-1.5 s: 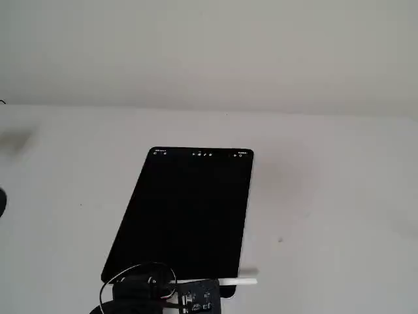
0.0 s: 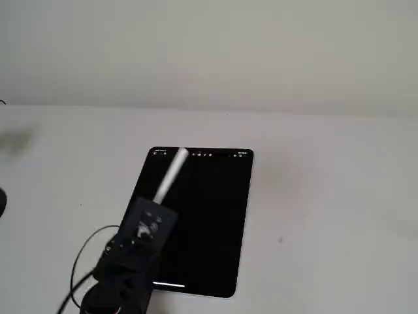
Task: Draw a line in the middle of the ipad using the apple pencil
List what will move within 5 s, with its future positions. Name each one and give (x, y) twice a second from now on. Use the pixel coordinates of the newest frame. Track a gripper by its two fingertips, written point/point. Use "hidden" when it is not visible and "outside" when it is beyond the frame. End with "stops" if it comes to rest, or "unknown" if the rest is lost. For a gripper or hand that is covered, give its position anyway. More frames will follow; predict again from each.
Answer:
white Apple Pencil: (161, 195) (165, 165) (172, 152) (182, 150) (184, 150) (182, 154) (179, 165) (176, 177) (173, 189) (172, 191) (170, 178)
black robot gripper: (153, 219)/(145, 216) (166, 188)/(159, 187) (178, 173)/(170, 174) (187, 170)/(180, 171) (189, 170)/(182, 171) (188, 174)/(181, 175) (186, 185)/(178, 186) (184, 197)/(176, 198) (181, 210)/(173, 211) (181, 212)/(172, 214) (178, 200)/(170, 201)

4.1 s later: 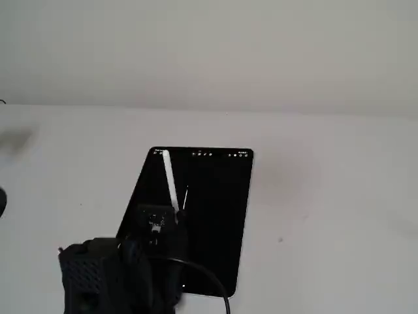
white Apple Pencil: (172, 191) (172, 192) (169, 173) (162, 145) (156, 134) (183, 226) (199, 286) (202, 300) stops
black robot gripper: (181, 212)/(172, 213) (181, 212)/(172, 214) (177, 195)/(169, 196) (169, 170)/(160, 170) (146, 161)/(138, 157) (143, 237)/(141, 227) (161, 288)/(161, 280) (165, 301)/(165, 293) stops

